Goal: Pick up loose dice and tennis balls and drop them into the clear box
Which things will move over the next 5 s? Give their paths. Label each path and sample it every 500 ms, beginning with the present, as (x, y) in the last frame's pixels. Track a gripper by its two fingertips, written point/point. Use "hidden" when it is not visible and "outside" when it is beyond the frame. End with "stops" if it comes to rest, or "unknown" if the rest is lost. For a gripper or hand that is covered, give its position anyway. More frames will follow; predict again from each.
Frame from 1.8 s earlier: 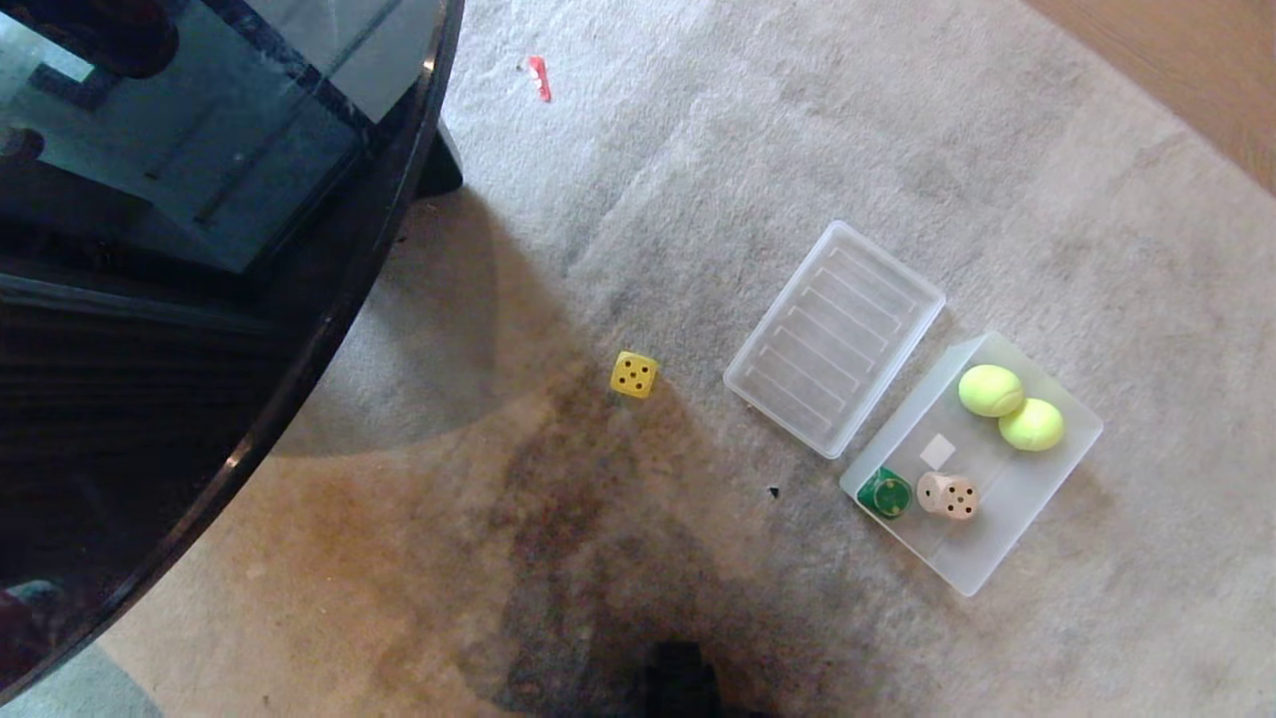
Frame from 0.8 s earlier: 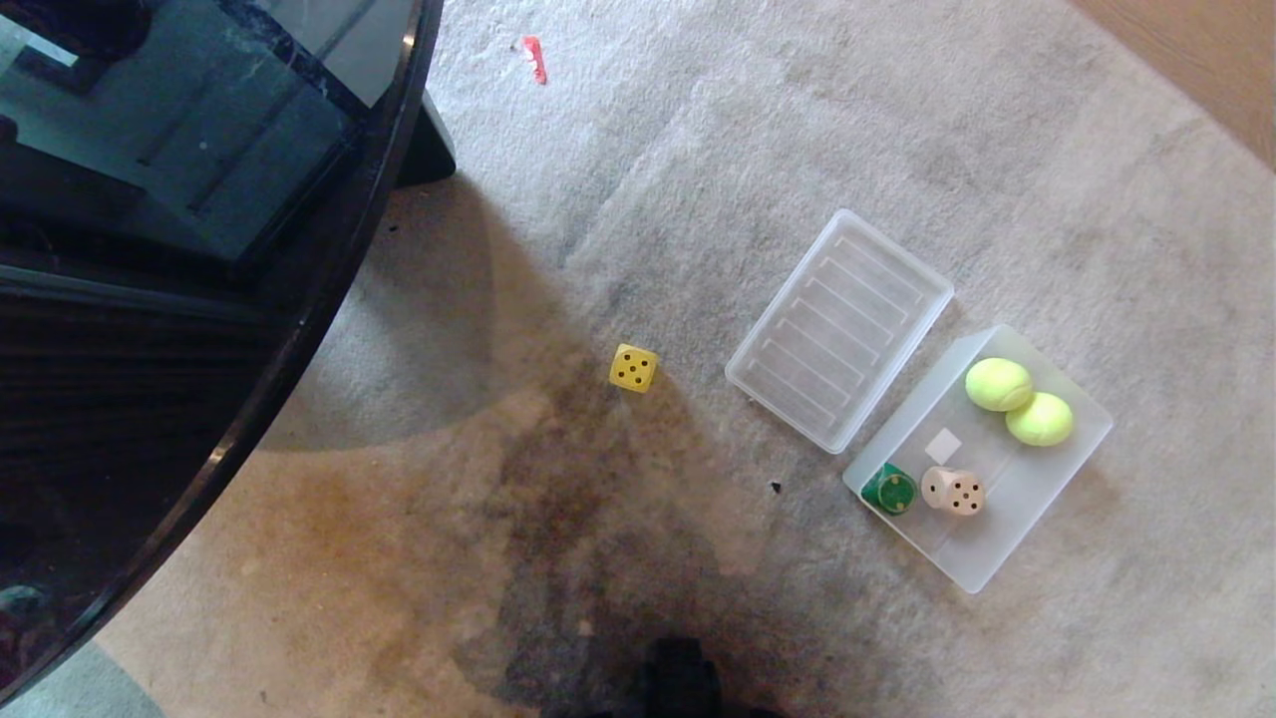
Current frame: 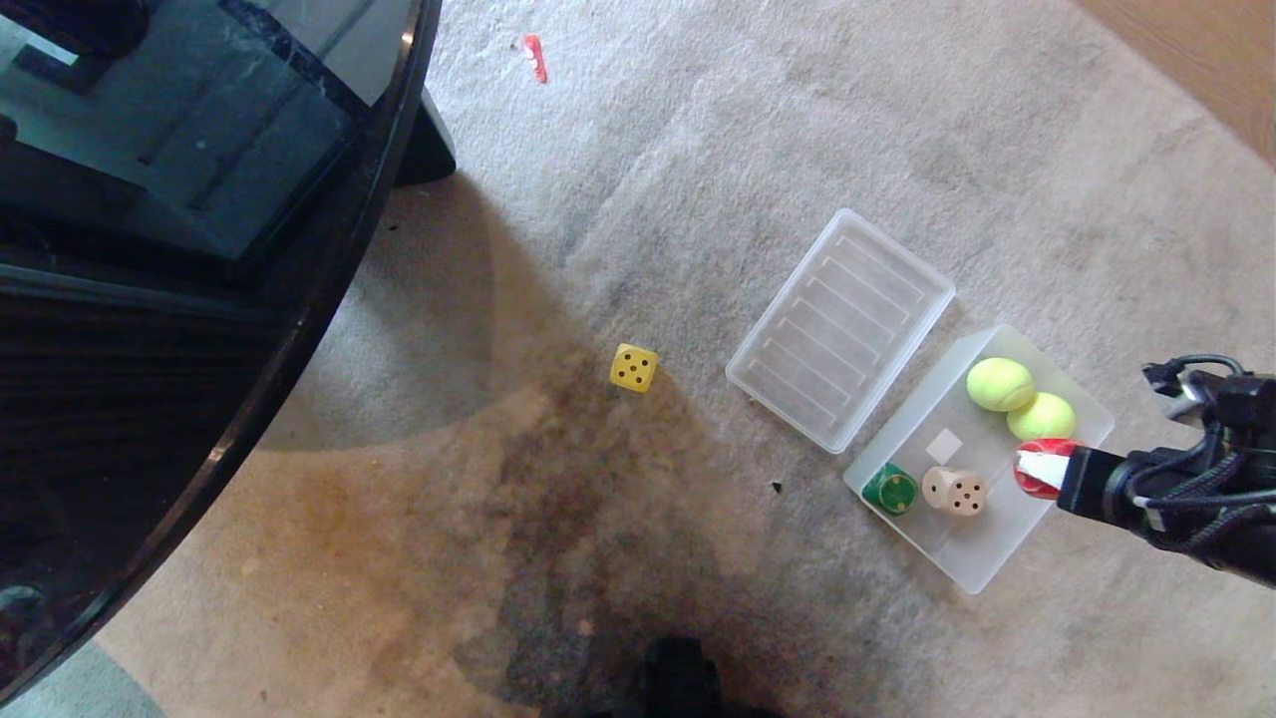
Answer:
red die: (1053, 469) (985, 444) (980, 447) (980, 451) (979, 455) (979, 455) (979, 455) (1023, 486) (1087, 545) (1105, 562) (1105, 562)
yellow die: (634, 367) (634, 367) (634, 367) (634, 367) (634, 367) (634, 367) (634, 367) (687, 365) (777, 374) (801, 377) (801, 377)
robot's right gripper: (1024, 471)/(1072, 482) (975, 455)/(1027, 465) (984, 466)/(1063, 477) (1107, 536)/(1139, 539) outside outside stops

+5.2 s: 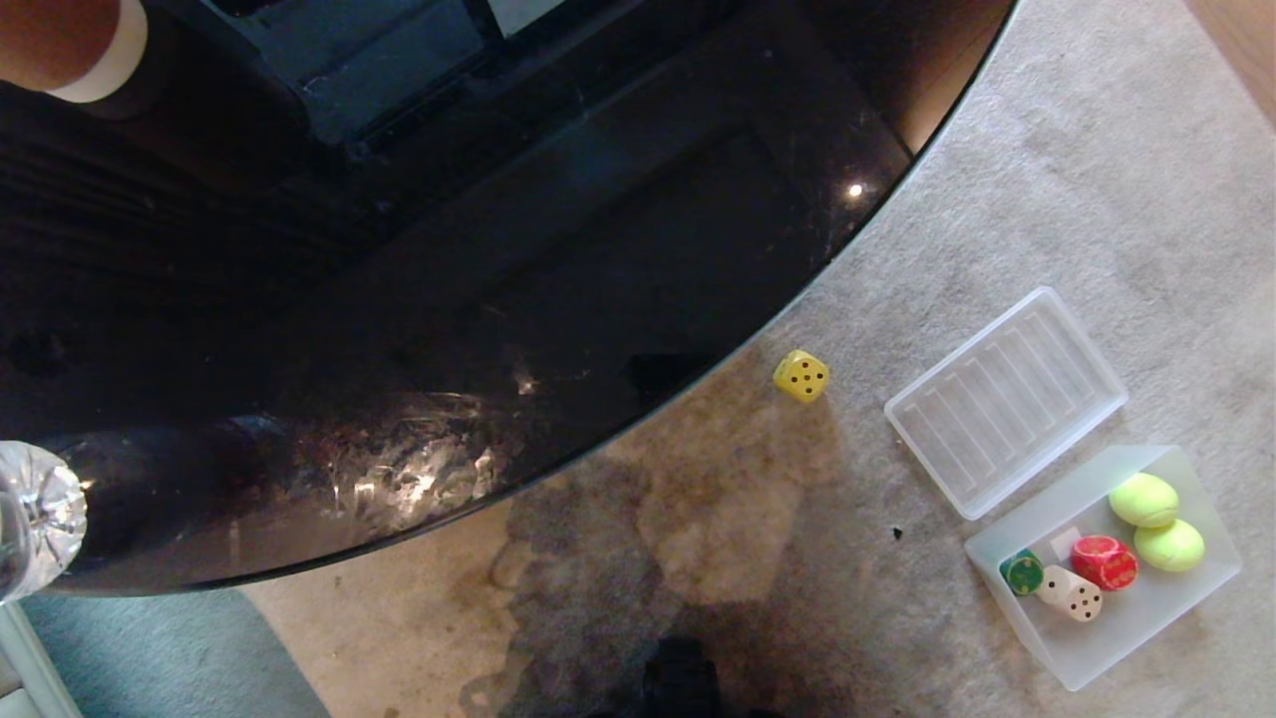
robot's right gripper: outside outside outside outside outside (1088, 448)/(1090, 449) (885, 369)/(889, 369) (822, 406)/(857, 389) (804, 415)/(850, 368) (798, 411)/(846, 352) (780, 401)/(829, 339)

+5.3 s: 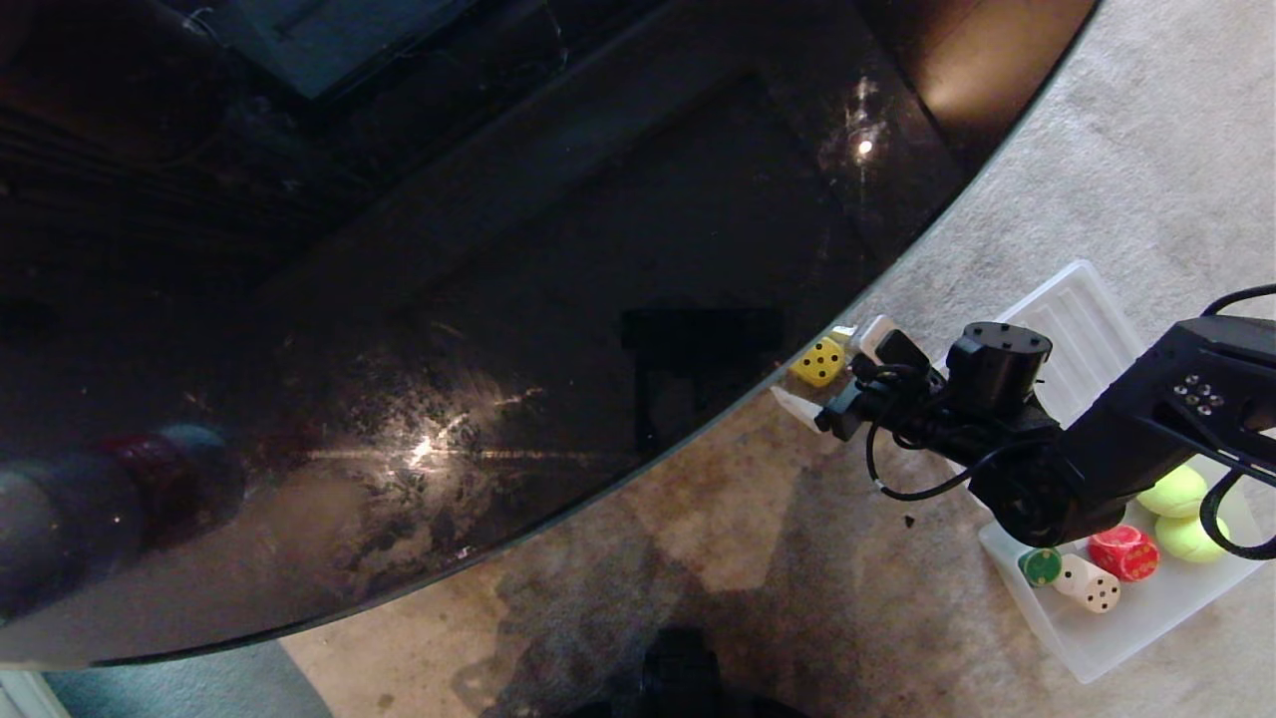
yellow die: (815, 361) (818, 363) (869, 360) (1017, 390) (1172, 481) hidden hidden hidden hidden hidden hidden
robot's right gripper: (775, 406)/(822, 344) (786, 395)/(815, 357) (823, 392)/(852, 363) (972, 384)/(1017, 374) (1180, 581)/(1243, 578) outside outside outside outside stops

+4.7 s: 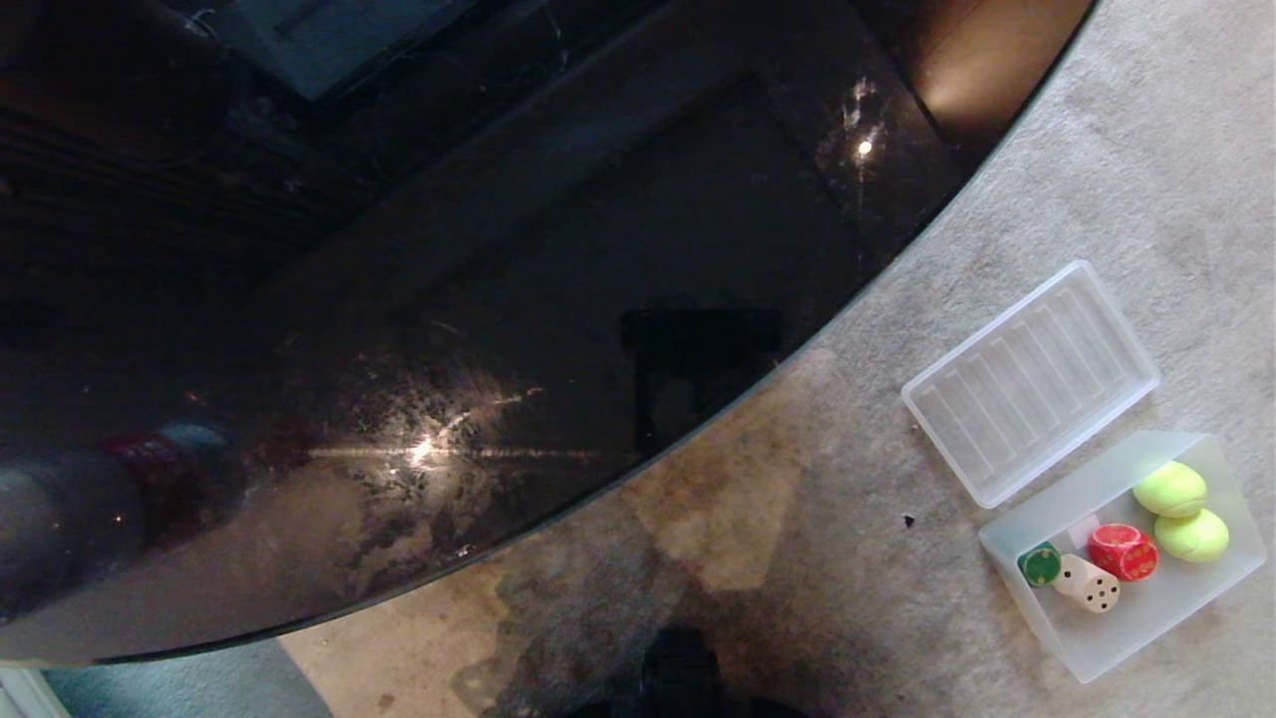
red die: (1122, 552) (1119, 554) (1114, 556) (1095, 571) (1076, 586) (1062, 602) (1030, 584) (967, 535) (922, 503) (927, 498) (941, 478)

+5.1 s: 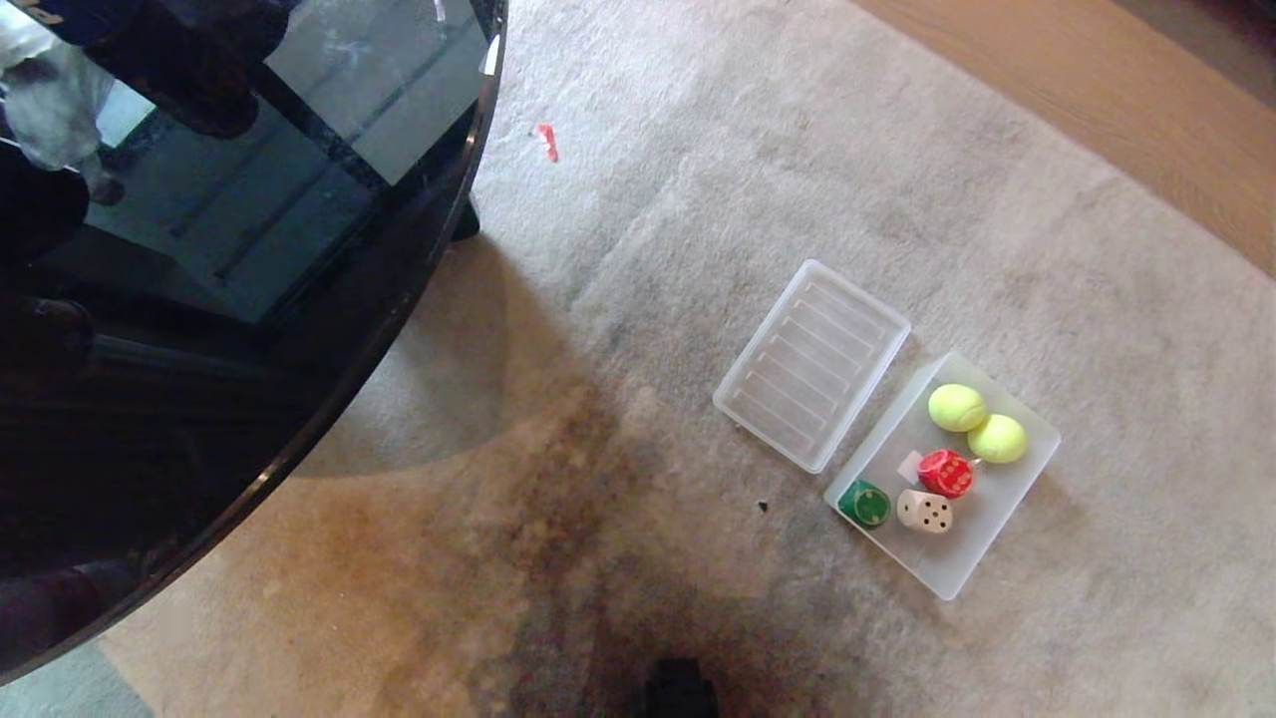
red die: (945, 473) (966, 453) (991, 437) (998, 433) (1003, 431) stops
yellow die: hidden hidden hidden hidden hidden (1220, 581) (1075, 462) (980, 435) (942, 428) stops
robot's right gripper: outside outside outside outside outside (1243, 583)/outside (1021, 464)/(1070, 474) (962, 433)/(1021, 443) (955, 436)/(1029, 448) (1016, 485)/(1068, 492) (1114, 544)/(1117, 544)

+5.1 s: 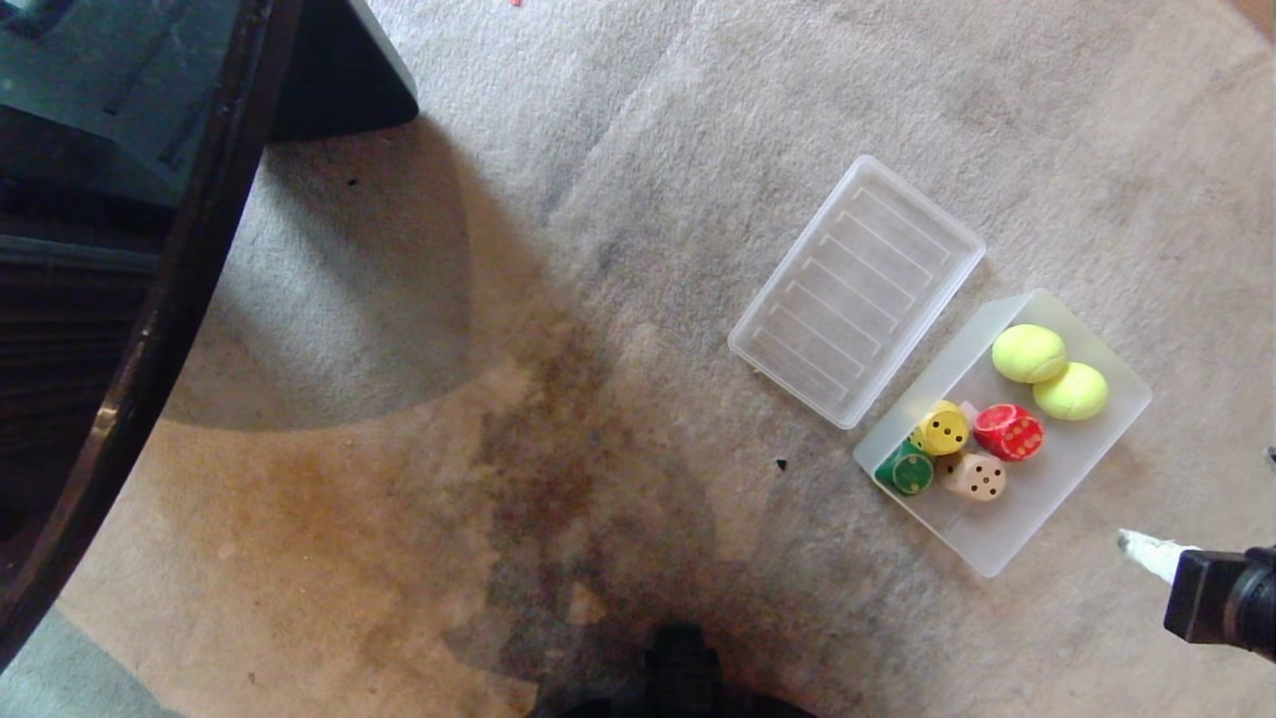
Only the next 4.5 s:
robot's right gripper: (1127, 551)/(1130, 552) (1151, 483)/(1153, 483) (1105, 354)/(1107, 355) (1084, 289)/(1086, 289) (1060, 243)/(1066, 245) (1008, 192)/(1058, 205) (957, 181)/(1012, 203) (938, 173)/(995, 200) (927, 181)/(984, 213) (927, 181)/(984, 214)

